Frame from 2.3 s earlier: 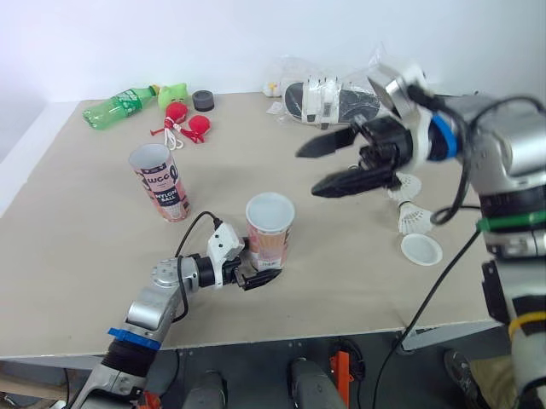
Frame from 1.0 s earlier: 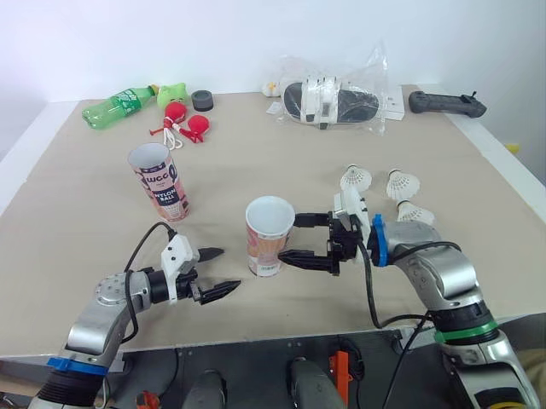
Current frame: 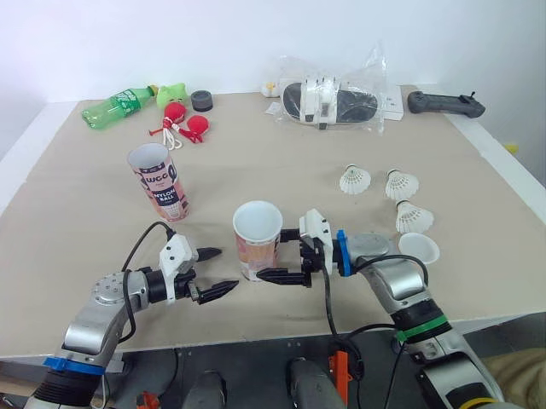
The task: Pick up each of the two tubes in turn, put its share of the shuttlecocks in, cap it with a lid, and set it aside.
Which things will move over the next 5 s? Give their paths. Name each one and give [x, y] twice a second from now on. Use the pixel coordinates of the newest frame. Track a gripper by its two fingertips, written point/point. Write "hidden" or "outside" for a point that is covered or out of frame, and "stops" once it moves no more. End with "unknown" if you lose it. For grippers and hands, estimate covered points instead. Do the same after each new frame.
orange and pink capped tube: [257, 241] [252, 244] [264, 209] [409, 124] [494, 167] [506, 185] [505, 187] [504, 188] [500, 187] [512, 192] [517, 195]
pink nylon ball tube: [160, 182] [160, 182] [160, 182] [163, 181] [161, 183] [160, 183] [161, 183] [162, 183] [159, 182] [167, 178] [173, 176]
white shuttlecock: [402, 184] [402, 184] [402, 184] [407, 186] [403, 185] [402, 184] [402, 184] [403, 184] [399, 183] [408, 186] [415, 187]
white plastic lid: [419, 248] [419, 248] [419, 248] [424, 251] [420, 248] [419, 247] [420, 247] [421, 247] [417, 245] [426, 250] [433, 253]
left gripper: [240, 282]/[223, 251] [240, 281]/[223, 251] [240, 280]/[223, 250] [262, 270]/[244, 239] [280, 254]/[259, 224] [290, 243]/[269, 210] [290, 243]/[269, 210] [288, 245]/[268, 212] [267, 250]/[243, 222] [219, 246]/[185, 233] [197, 226]/[158, 223]
right gripper: [256, 274]/[264, 238] [251, 283]/[259, 247] [254, 253]/[266, 225] [372, 168]/[403, 148] [454, 198]/[485, 185] [463, 208]/[494, 198] [462, 216]/[496, 208] [462, 225]/[499, 221] [424, 215]/[453, 199] [340, 229]/[353, 195] [294, 239]/[301, 200]

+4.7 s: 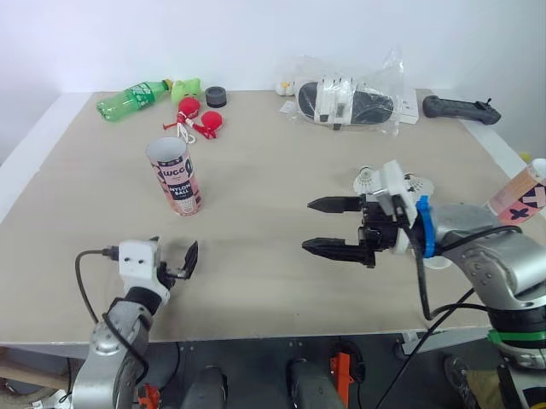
orange and pink capped tube: [521, 196] [514, 195] [513, 195] [513, 195] [513, 195] [514, 195] [514, 195] [510, 193] stops
pink nylon ball tube: [174, 176] [172, 176] [171, 176] [171, 174] [172, 173] [214, 193] [242, 222] stops
white shuttlecock: [369, 181] hidden hidden hidden hidden [369, 180] [369, 180] [365, 179] [364, 179] hidden [359, 171]
left gripper: [196, 241]/[157, 237] [198, 216]/[159, 214] [200, 201]/[162, 199] [202, 193]/[164, 190] [201, 191]/[165, 189] [230, 229]/[209, 210] [239, 261]/[229, 232] stops
right gripper: [301, 245]/[307, 204] [289, 236]/[297, 197] [285, 236]/[293, 197] [285, 239]/[293, 199] [284, 243]/[293, 201] [307, 228]/[314, 187] [369, 216]/[389, 185] [389, 194]/[424, 175] [359, 192]/[397, 181] [334, 186]/[375, 178] [343, 179]/[365, 175]

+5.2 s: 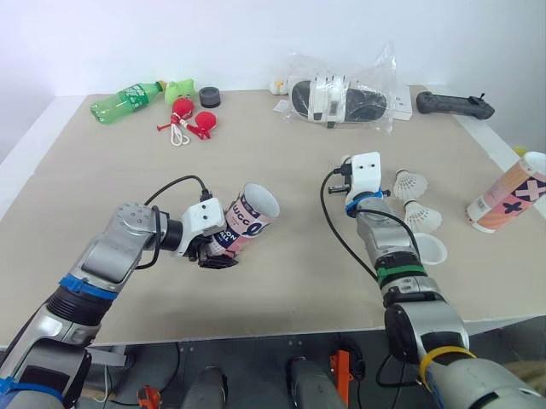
pink nylon ball tube: [243, 223] [247, 225] [248, 225] [251, 226] stops
white shuttlecock: [359, 171] [309, 146] [279, 190] [268, 209] hidden hidden hidden hidden hidden hidden hidden
white shuttlecock: [422, 217] [424, 218] [421, 217] [421, 217] hidden [426, 218] [427, 217] [425, 212] [426, 205] [350, 168] [288, 188]
left gripper: [239, 262]/[229, 233] [241, 265]/[232, 235] [239, 266]/[232, 236] [241, 267]/[234, 237] [243, 268]/[234, 238] stops
right gripper: [352, 177]/[360, 176] [309, 163]/[316, 156] [289, 206]/[300, 186] [293, 216]/[296, 179] [344, 199]/[382, 175] [375, 227]/[430, 219] [383, 228]/[434, 221] [398, 221]/[431, 216] [420, 213]/[428, 212] [352, 186]/[361, 181] [301, 208]/[308, 200]

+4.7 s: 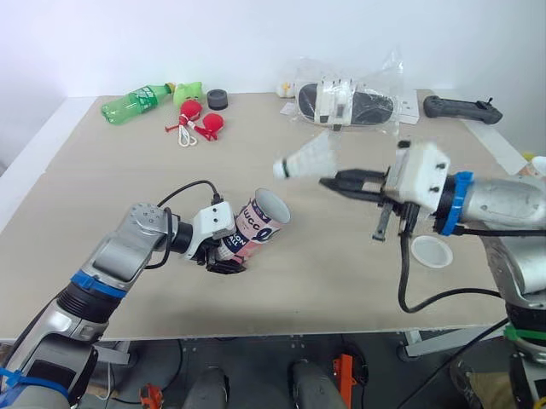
white shuttlecock: [308, 159] [275, 207] hidden hidden hidden hidden hidden hidden hidden hidden hidden
white shuttlecock: hidden [416, 187] hidden [414, 187] [413, 186] [400, 184] [339, 183] [290, 193] [270, 211] [270, 215] [270, 217]
right gripper: [319, 181]/[328, 174] [288, 227]/[295, 218] [321, 193]/[350, 165] [362, 194]/[405, 181] [376, 189]/[415, 185] [390, 188]/[399, 186] [341, 195]/[349, 188] [305, 213]/[309, 195] [324, 222]/[330, 189] [346, 208]/[360, 178] [291, 218]/[294, 207]

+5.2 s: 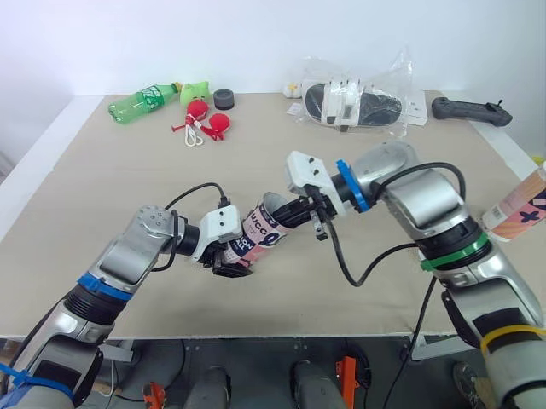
orange and pink capped tube: [525, 200] [519, 198] [523, 199] [520, 196] [517, 194] [514, 193] [511, 191] [508, 189] [506, 187] [508, 189] hidden
pink nylon ball tube: [259, 231] [257, 232] [259, 232] [281, 211] [288, 210] [285, 221] [284, 226] stops
white shuttlecock: [270, 217] hidden [270, 219] [287, 193] [291, 191] [287, 204] [285, 210] stops
white plastic lid: hidden hidden [438, 255] [436, 253] [434, 251] [431, 249] [426, 247] [420, 244] [398, 212] [327, 150] [298, 166]
left gripper: [253, 273]/[244, 243] [251, 273]/[241, 243] [253, 273]/[244, 244] [289, 256]/[275, 229] [304, 252]/[286, 227] [304, 256]/[284, 232] stops
right gripper: [269, 222]/[267, 218] [256, 229]/[254, 225] [276, 204]/[273, 185] [362, 212]/[362, 180] [406, 225]/[406, 190] [422, 243]/[419, 209] [425, 245]/[422, 219] [419, 236]/[417, 222] [397, 200]/[396, 195] [324, 139]/[325, 133] [293, 154]/[293, 148]

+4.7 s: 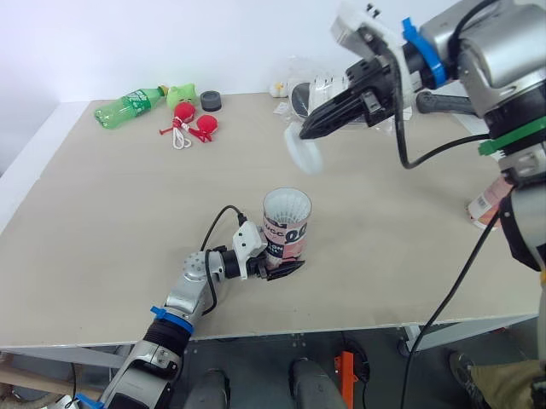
white plastic lid: [304, 148] [294, 178] [288, 196] [289, 195] [291, 196] [290, 202] [289, 204] stops
right gripper: [299, 137]/[300, 131] [289, 165]/[288, 159] [283, 183]/[280, 177] [284, 184]/[281, 178] [285, 184]/[282, 178] [287, 192]/[281, 182] [289, 200]/[272, 174] [279, 185]/[265, 158] [280, 199]/[275, 192] [283, 213]/[278, 208] [283, 205]/[276, 193]

